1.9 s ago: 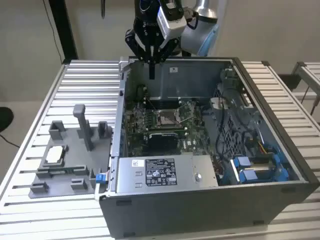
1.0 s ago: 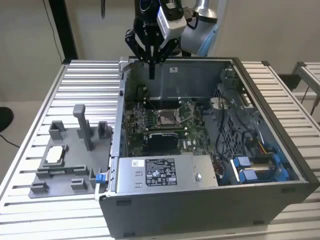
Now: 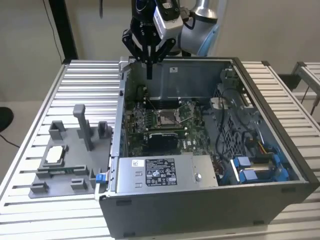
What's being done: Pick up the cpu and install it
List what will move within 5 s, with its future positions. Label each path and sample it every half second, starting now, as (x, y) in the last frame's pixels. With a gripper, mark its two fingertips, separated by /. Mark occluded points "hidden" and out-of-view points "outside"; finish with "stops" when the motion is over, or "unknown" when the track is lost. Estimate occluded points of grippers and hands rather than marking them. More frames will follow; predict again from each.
gripper: (131, 69)/(131, 69) (130, 69)/(130, 69) (128, 69)/(128, 69) (128, 69)/(128, 69) (127, 69)/(127, 69) (125, 69)/(125, 69) (123, 69)/(123, 69) (122, 69)/(122, 69) (120, 69)/(120, 69) (118, 69)/(118, 69) (117, 69)/(117, 69)

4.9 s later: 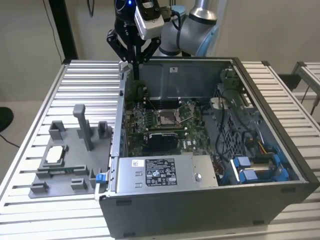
gripper: (117, 69)/(117, 69) (116, 69)/(116, 69) (115, 69)/(115, 69) (114, 69)/(114, 69) (113, 69)/(113, 69) (111, 69)/(111, 69) (106, 69)/(106, 69) (101, 69)/(101, 69) (95, 70)/(95, 70) (91, 70)/(91, 70) (87, 70)/(87, 70)

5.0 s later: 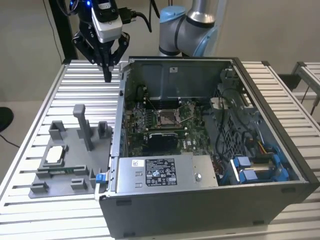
gripper: (87, 70)/(87, 70) (83, 70)/(83, 70) (81, 70)/(81, 70) (77, 70)/(77, 70) (75, 71)/(75, 71) (72, 71)/(72, 71) (70, 71)/(70, 71) (68, 71)/(68, 71) (65, 71)/(65, 71) (62, 71)/(62, 71) (56, 71)/(56, 71)

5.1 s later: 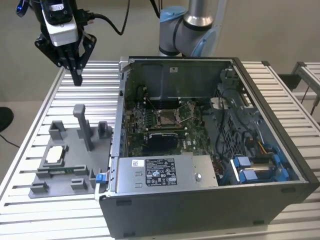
gripper: (55, 71)/(55, 71) (48, 71)/(48, 71) (41, 72)/(41, 72) (33, 72)/(33, 72) (27, 72)/(27, 72) (21, 72)/(21, 72) (18, 72)/(18, 72) (14, 72)/(14, 72) (8, 71)/(8, 71) (5, 69)/(5, 69) (4, 70)/(4, 70)

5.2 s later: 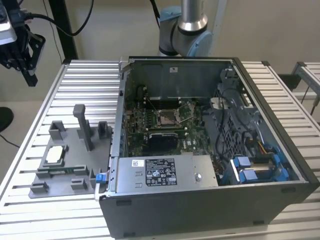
gripper: (4, 70)/(4, 70) (3, 70)/(3, 70) (3, 70)/(3, 70) (3, 70)/(3, 70) (19, 65)/outside (19, 65)/outside (19, 65)/outside (19, 65)/outside (20, 67)/outside (22, 70)/outside (22, 72)/outside

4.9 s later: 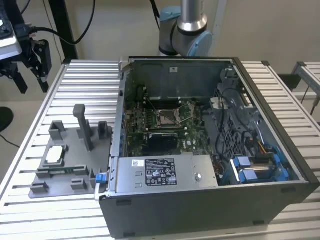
gripper: (22, 71)/outside (23, 72)/outside (23, 72)/outside (23, 72)/outside (23, 73)/outside (24, 75)/outside (26, 78)/outside (26, 79)/outside (27, 80)/outside (28, 83)/outside (29, 85)/outside

